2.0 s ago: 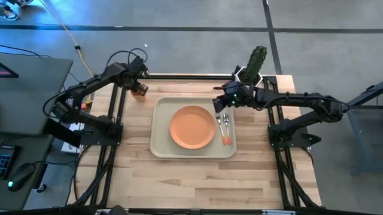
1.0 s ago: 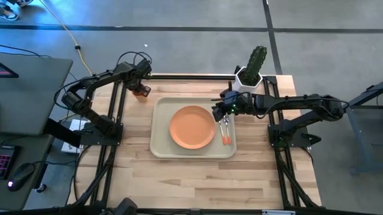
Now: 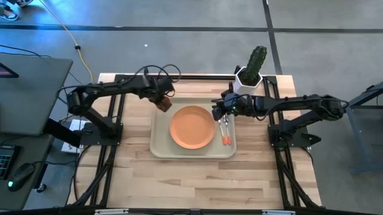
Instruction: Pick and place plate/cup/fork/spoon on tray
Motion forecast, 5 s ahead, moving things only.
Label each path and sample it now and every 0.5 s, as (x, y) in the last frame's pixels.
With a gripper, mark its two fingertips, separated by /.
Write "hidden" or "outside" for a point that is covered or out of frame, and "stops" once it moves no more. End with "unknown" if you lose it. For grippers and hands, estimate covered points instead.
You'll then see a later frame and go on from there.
robot's left gripper: (159, 98)/(159, 98) (163, 102)/(163, 102) (163, 101)/(163, 102) (162, 100)/(164, 102) (157, 92)/(161, 95) (152, 90)/(156, 93) (150, 93)/(154, 96) (143, 116)/(147, 118) (146, 125)/(150, 127) (150, 125)/(153, 127) (156, 128)/(158, 130)
robot's right gripper: (212, 106)/(216, 104) (214, 113)/(217, 111) (214, 113)/(218, 111) (213, 115)/(217, 113) (213, 127)/(217, 125) (208, 136)/(212, 134) (217, 129)/(221, 127) (239, 123)/(244, 122) (233, 128)/(239, 128) (232, 129)/(238, 129) (232, 131)/(237, 131)

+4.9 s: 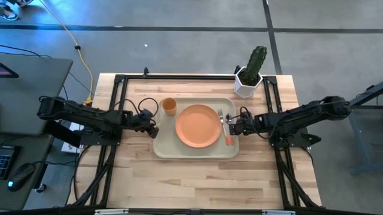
orange cup: (169, 107) (170, 109) (170, 113) (171, 112) (171, 112) (170, 112) (169, 108) (169, 108) (170, 115) (171, 120) (171, 118)
orange-handled spoon: (230, 129) (232, 130) (232, 133) (233, 132) (233, 132) (232, 130) (229, 125) (228, 122) stops
robot's left gripper: (155, 126)/(158, 128) (157, 135)/(160, 136) (157, 140)/(160, 141) (158, 138)/(161, 139) (158, 138)/(161, 140) (157, 142)/(160, 144) (156, 140)/(159, 142) (154, 135)/(154, 135) (154, 125)/(154, 125) (160, 117)/(162, 120) (166, 116)/(167, 123)
robot's right gripper: (232, 130)/(238, 130) (233, 134)/(237, 134) (233, 139)/(238, 138) (234, 137)/(239, 137) (234, 137)/(238, 137) (234, 137)/(238, 137) (235, 131)/(239, 131) (240, 124)/(243, 124) (240, 120)/(244, 119) stops

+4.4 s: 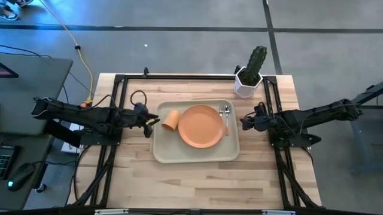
orange cup: (171, 121) (171, 119) (171, 117) (170, 115) (170, 113) (170, 118) (167, 128) (171, 121) (165, 124) (166, 119) (168, 119)
robot's left gripper: (158, 117)/(159, 119) (165, 116)/(167, 123) (167, 116)/(168, 123) (164, 115)/(163, 121) (163, 106)/(162, 110) (163, 107)/(163, 107) (161, 117)/(161, 117) (167, 110)/(167, 110) (162, 113)/(162, 113) stops

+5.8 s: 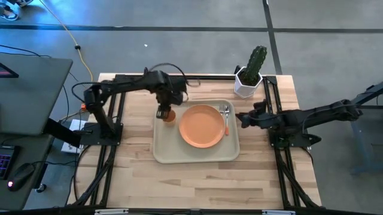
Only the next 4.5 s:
robot's left gripper: (167, 105)/(167, 110) (173, 89)/(174, 93) (158, 107)/(158, 107) (155, 116)/(155, 116) (154, 122)/(154, 122) (153, 125)/(153, 125) (150, 129)/(150, 129) stops
robot's right gripper: (236, 115)/(239, 114) (238, 125)/(238, 125) (250, 122)/(250, 122) (242, 128)/(242, 128) stops

